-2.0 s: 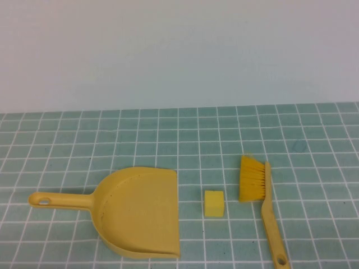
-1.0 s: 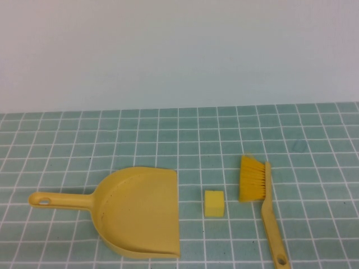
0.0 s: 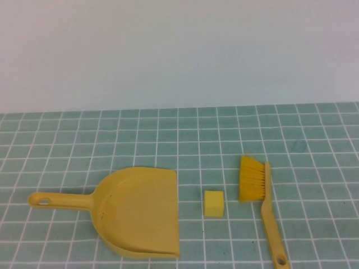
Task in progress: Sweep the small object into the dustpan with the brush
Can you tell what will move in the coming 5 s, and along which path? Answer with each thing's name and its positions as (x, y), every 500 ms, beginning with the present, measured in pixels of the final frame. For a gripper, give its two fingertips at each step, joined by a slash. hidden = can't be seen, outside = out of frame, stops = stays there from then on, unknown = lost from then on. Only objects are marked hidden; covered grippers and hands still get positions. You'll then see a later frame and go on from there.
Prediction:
yellow brush: (264, 205) (264, 205) (264, 205) (264, 205) (264, 205) (251, 206) (212, 169) (90, 158) (40, 188) (31, 190) (38, 197)
robot's left gripper: outside (4, 258)/(5, 258) (30, 249)/(30, 249) (39, 245)/(39, 245) (44, 240)/(44, 239) (53, 226)/(56, 225) (71, 219)/(82, 206) (73, 219)/(83, 206) (60, 205)/(69, 190) (67, 201)/(67, 201) (76, 212)/(76, 212)
robot's right gripper: outside outside (324, 248)/(327, 247) (273, 249)/(292, 240) (268, 258)/(287, 249) (272, 256)/(281, 251) (244, 206)/(254, 201) (128, 226)/(140, 215) outside/(108, 260) outside/(103, 261) outside/(119, 263)

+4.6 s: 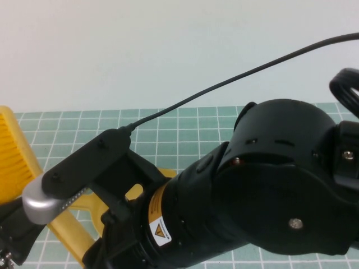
yellow brush: (29, 191) (40, 199) (50, 207) (59, 213) (60, 214) (62, 216) (55, 210) (107, 155) (190, 124) (253, 172) (262, 179)
robot's left gripper: (68, 202)/(68, 202) (76, 213)/(76, 213) (87, 216)/(87, 216) (101, 231)/(101, 231) (105, 239)/(105, 239) (104, 237)/(104, 237) (101, 230)/(101, 230) (91, 221)/(93, 212) (53, 178)/(53, 178) (35, 170)/(62, 193) (58, 165)/(78, 195)
robot's right gripper: outside/(103, 261) outside/(133, 256) outside outside outside outside outside outside (208, 187)/(212, 186) (280, 231)/(288, 227) (288, 235)/(296, 231)

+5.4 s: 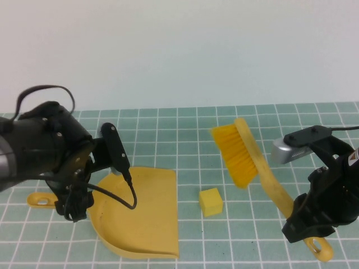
yellow brush: (262, 179) (262, 179) (261, 178) (261, 178) (263, 175) (278, 176) (300, 208) (250, 226) (221, 210) (236, 203) (219, 213)
yellow dustpan: (122, 211) (114, 213) (120, 214) (120, 214) (120, 213) (122, 210) (138, 217) (140, 216) (141, 216) (145, 214) (154, 209)
small yellow cube: (211, 202) (211, 202) (211, 202) (211, 202) (211, 202) (211, 202) (211, 202) (200, 206) (186, 206) (188, 194) (177, 196)
robot's left gripper: (67, 168)/(77, 199) (74, 178)/(82, 209) (80, 187)/(89, 219) (65, 190)/(76, 219) (64, 201)/(70, 224) (66, 217)/(66, 217) (85, 210)/(85, 211) (90, 214)/(90, 214) (93, 214)/(93, 215) (100, 214)/(100, 214) (107, 209)/(107, 209)
robot's right gripper: (289, 235)/(296, 230) (289, 235)/(296, 231) (288, 233)/(295, 228) (289, 234)/(296, 229) (287, 228)/(294, 223) (297, 223)/(305, 219) (325, 255)/(334, 251) outside (244, 256)/(252, 252) (271, 245)/(280, 240) (238, 262)/(247, 257)

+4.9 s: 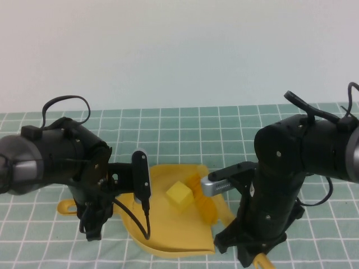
yellow brush: (222, 215) (206, 203) (237, 163) (256, 195) (253, 213) stops
small yellow cube: (180, 196) (167, 197) (163, 198) stops
robot's left gripper: (106, 210)/(106, 210) (109, 208)/(109, 212) (88, 189)/(90, 213) (80, 139)/(80, 140) (60, 98)/(60, 98) (68, 106)/(68, 106) (84, 125)/(84, 125) (69, 127)/(69, 127) outside outside outside
robot's right gripper: (245, 261)/(254, 257) (226, 251)/(235, 246) (256, 208)/(266, 204) (258, 243)/(267, 242) (253, 264)/(276, 261) (302, 233)/(307, 232) outside outside outside outside outside

